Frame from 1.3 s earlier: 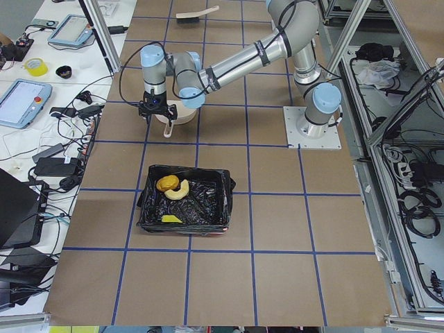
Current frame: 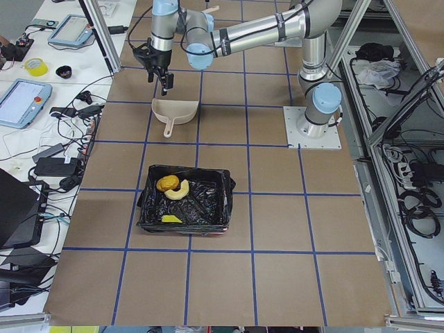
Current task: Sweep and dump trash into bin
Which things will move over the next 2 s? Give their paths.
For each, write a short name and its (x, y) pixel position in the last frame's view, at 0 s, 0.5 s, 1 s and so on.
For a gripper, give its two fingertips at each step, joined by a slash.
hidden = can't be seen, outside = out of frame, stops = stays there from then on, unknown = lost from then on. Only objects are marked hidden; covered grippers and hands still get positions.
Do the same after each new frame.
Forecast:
robot's left gripper: (163, 96)/(151, 84) (170, 77)/(164, 63) (182, 65)/(182, 51) (187, 60)/(190, 46) (191, 65)/(194, 52)
robot's right gripper: (207, 3)/outside (206, 4)/outside (206, 4)/outside (200, 1)/outside outside

